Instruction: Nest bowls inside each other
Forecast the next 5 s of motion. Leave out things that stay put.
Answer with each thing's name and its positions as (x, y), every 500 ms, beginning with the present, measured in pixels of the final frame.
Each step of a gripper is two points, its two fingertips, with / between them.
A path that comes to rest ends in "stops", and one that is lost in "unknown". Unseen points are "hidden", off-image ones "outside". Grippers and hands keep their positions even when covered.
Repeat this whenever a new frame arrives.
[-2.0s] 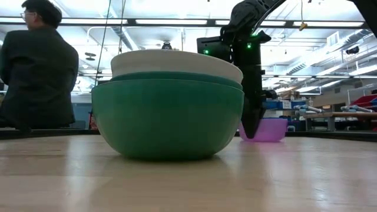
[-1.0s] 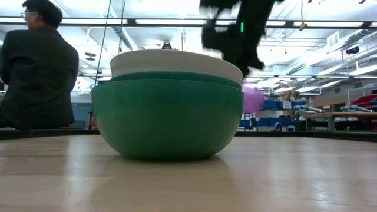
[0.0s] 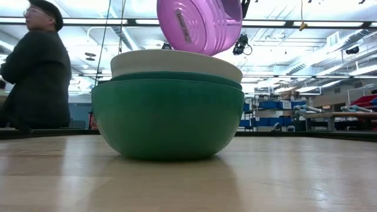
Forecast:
translucent pink bowl: (200, 17) (201, 40) (180, 69) stops
robot's left gripper: outside outside outside outside outside outside outside outside outside (81, 12)/(89, 13) (68, 19)/(76, 18)
robot's right gripper: outside (187, 9)/(187, 14) (186, 8)/(187, 24) outside outside outside outside outside outside outside outside

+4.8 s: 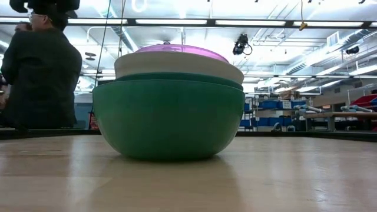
robot's left gripper: (69, 17)/(78, 17) (71, 36)/(79, 35) (74, 50)/(81, 48) (81, 46)/(88, 42) (60, 10)/(66, 6) (37, 18)/(45, 15) (15, 33)/(26, 30) (32, 38)/(40, 35) (50, 36)/(57, 33) (73, 55)/(79, 51) (92, 69)/(97, 65)
robot's right gripper: outside outside (296, 26)/(290, 30) (296, 26)/(291, 31) outside outside outside outside (311, 11)/(305, 17) (312, 12)/(306, 18) (311, 15)/(305, 21)

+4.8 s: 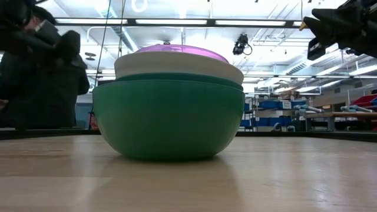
robot's left gripper: (80, 69)/(86, 66) (101, 65)/(101, 63) (95, 60)/(88, 57) (99, 57)/(93, 53) (99, 57)/(93, 53) (99, 57)/(93, 53) (100, 58)/(94, 54) (100, 51)/(95, 47) stops
robot's right gripper: (312, 13)/(306, 19) (311, 16)/(305, 22) (317, 15)/(310, 21) (316, 42)/(308, 47) (313, 43)/(306, 48) (326, 39)/(317, 44) (319, 63)/(311, 68) stops

